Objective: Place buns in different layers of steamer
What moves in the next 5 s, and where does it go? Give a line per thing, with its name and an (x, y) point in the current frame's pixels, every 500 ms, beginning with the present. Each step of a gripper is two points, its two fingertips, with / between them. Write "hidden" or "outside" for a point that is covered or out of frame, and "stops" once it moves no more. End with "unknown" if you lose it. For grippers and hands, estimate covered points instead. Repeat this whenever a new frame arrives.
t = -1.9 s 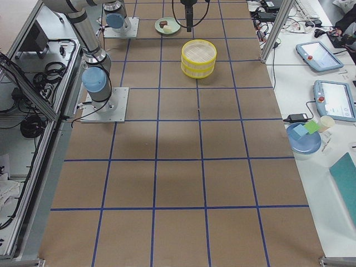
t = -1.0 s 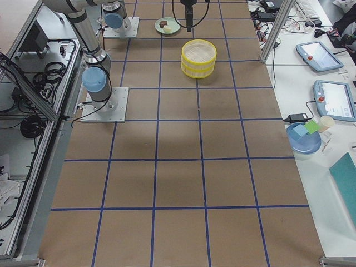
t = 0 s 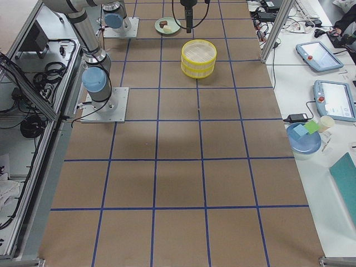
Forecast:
yellow steamer layer: (199, 55) (199, 55) (199, 55) (199, 55) (199, 55) (199, 55) (199, 55) (199, 56) (199, 56) (198, 57) (197, 63)
white bun: (167, 28) hidden hidden hidden hidden hidden hidden hidden hidden (181, 13) hidden
robot's left gripper: outside outside/(178, 1) (175, 4)/(174, 10) (172, 11)/(172, 17) (172, 18)/(172, 23) (171, 23)/(171, 27) (169, 26)/(168, 30) (168, 28)/(167, 31) (170, 28)/(170, 29) (178, 17)/(178, 18) (187, 16)/(187, 17)
robot's right gripper: (188, 22)/(189, 33) (193, 32)/(194, 43) (202, 51)/(202, 62) (199, 55)/(199, 66) (199, 60)/(198, 69) (198, 62)/(198, 70) (198, 65)/(198, 70) (198, 67)/(198, 68) (198, 64)/(198, 65) (199, 65)/(199, 66) (202, 82)/(202, 83)

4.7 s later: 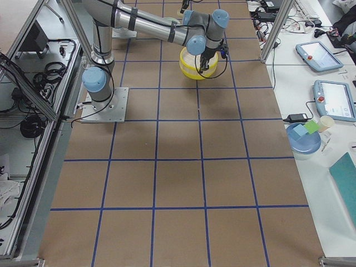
yellow steamer layer: (198, 58) (196, 68) (195, 77) (194, 82) (194, 82) (194, 82) (195, 77) (196, 67) (198, 57) (199, 51) (200, 52)
robot's left gripper: (182, 14)/(182, 14) (191, 21)/(191, 21) (195, 33)/(195, 33) (198, 45)/(198, 45) (196, 51)/(197, 52) (197, 46)/(198, 49) (198, 41)/(200, 45) (200, 23)/(202, 29) (194, 10)/(196, 16) (188, 4)/(190, 10) (175, 9)/(178, 15)
robot's right gripper: (200, 72)/(201, 73) (202, 88)/(203, 89) (202, 93)/(203, 94) (202, 93)/(202, 94) (201, 93)/(202, 94) (201, 93)/(202, 94) (201, 92)/(202, 94) (201, 84)/(202, 85) (199, 70)/(199, 71) (199, 61)/(199, 62) (201, 63)/(201, 64)

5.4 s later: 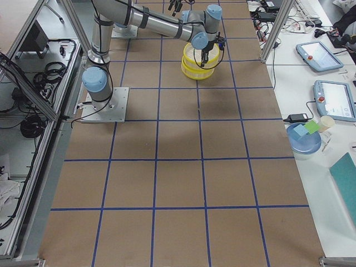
brown bun: hidden hidden hidden hidden (163, 24) (170, 23) (182, 22) (195, 21) (197, 30) (197, 42) (197, 50)
robot's left gripper: (169, 12)/(173, 17) (168, 16)/(172, 21) (165, 19)/(169, 25) (164, 22)/(167, 27) (163, 24)/(165, 27) (168, 20)/(169, 21) (183, 14)/(183, 14) (197, 19)/(197, 19) (199, 30)/(200, 30) (196, 38)/(200, 38) (196, 35)/(200, 35)
robot's right gripper: (202, 66)/(202, 67) (201, 67)/(201, 68) (201, 68)/(201, 69) (203, 59)/(204, 66) (198, 39)/(199, 50) (194, 21)/(194, 32) (194, 18)/(194, 29) (192, 20)/(193, 31) (188, 22)/(189, 33) (188, 22)/(188, 33) (188, 25)/(189, 35)

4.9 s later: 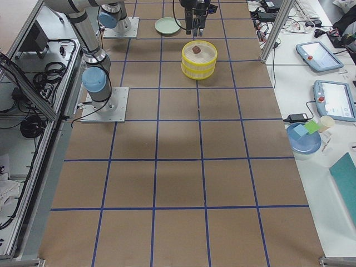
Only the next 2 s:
robot's left gripper: (195, 37)/(200, 37) (196, 26)/(200, 29) (197, 6)/(197, 13) outside outside

